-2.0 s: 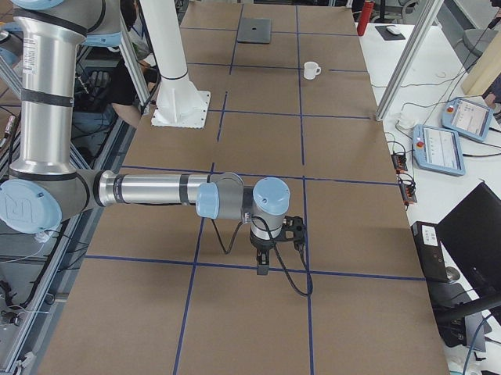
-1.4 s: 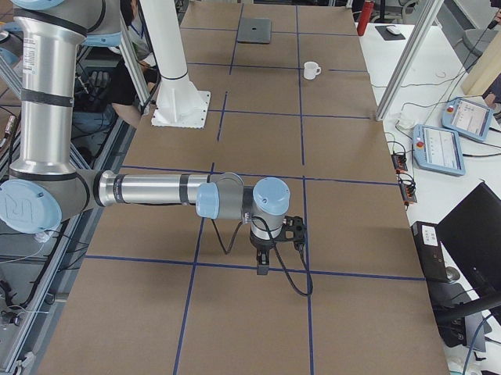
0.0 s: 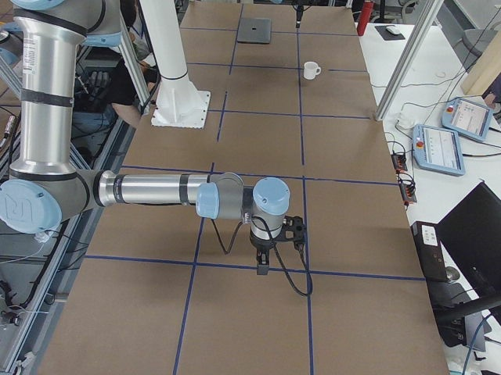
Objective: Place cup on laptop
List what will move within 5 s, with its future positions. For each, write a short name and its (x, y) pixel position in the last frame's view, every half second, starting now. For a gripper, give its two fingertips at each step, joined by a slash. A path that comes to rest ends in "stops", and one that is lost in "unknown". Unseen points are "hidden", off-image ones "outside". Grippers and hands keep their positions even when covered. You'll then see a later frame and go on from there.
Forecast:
white cup: (312, 70) (312, 70) (312, 70) (312, 70) (312, 70) (312, 70) (300, 56) (286, 41) (267, 28) (257, 22) (255, 23)
right gripper: (297, 28)/(297, 26) (316, 47)/(315, 45) (323, 61)/(322, 58) (321, 71)/(321, 68) (321, 74)/(321, 72) (320, 74)/(320, 72) (308, 60)/(308, 58) (294, 45)/(294, 43) (275, 32)/(275, 30) (264, 26)/(264, 25) (262, 27)/(262, 25)

